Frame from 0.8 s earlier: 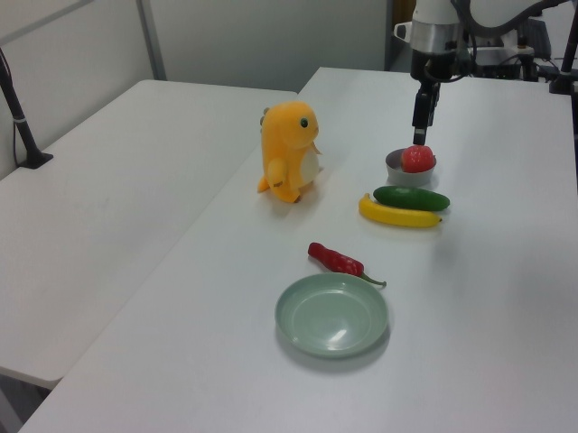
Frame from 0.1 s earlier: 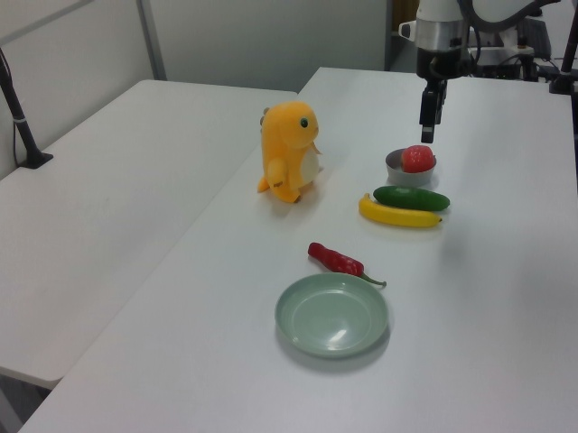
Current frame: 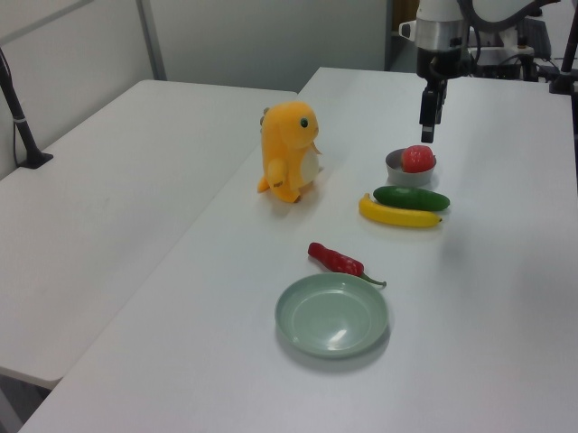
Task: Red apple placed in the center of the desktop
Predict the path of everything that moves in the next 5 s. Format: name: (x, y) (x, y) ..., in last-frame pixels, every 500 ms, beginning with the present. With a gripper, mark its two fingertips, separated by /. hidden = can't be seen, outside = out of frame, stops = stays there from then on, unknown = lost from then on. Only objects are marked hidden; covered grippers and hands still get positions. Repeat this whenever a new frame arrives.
red apple: (417, 161) (417, 161) (417, 161) (417, 161) (417, 161) (417, 161) (416, 160) (413, 160) (411, 159) (407, 150) (402, 164)
gripper: (435, 125)/(428, 143) (436, 124)/(428, 141) (439, 111)/(428, 127) (429, 99)/(425, 115) (418, 104)/(423, 122) (420, 126)/(430, 145) (417, 143)/(429, 162) (416, 149)/(425, 163) (415, 148)/(423, 163) (410, 136)/(419, 151) (410, 132)/(416, 147)

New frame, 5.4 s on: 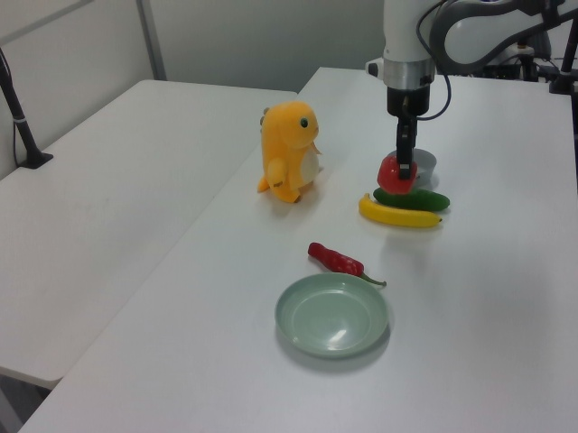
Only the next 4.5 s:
red apple: (397, 175) (390, 196) (378, 219) (376, 228) (374, 241) stops
gripper: (408, 163)/(405, 178) (403, 198)/(396, 212) (391, 210)/(383, 224) (389, 214)/(381, 228) (387, 207)/(375, 227) (378, 169)/(363, 186) (410, 112)/(393, 128) (429, 79)/(410, 88) (427, 83)/(409, 96) (427, 86)/(410, 100)

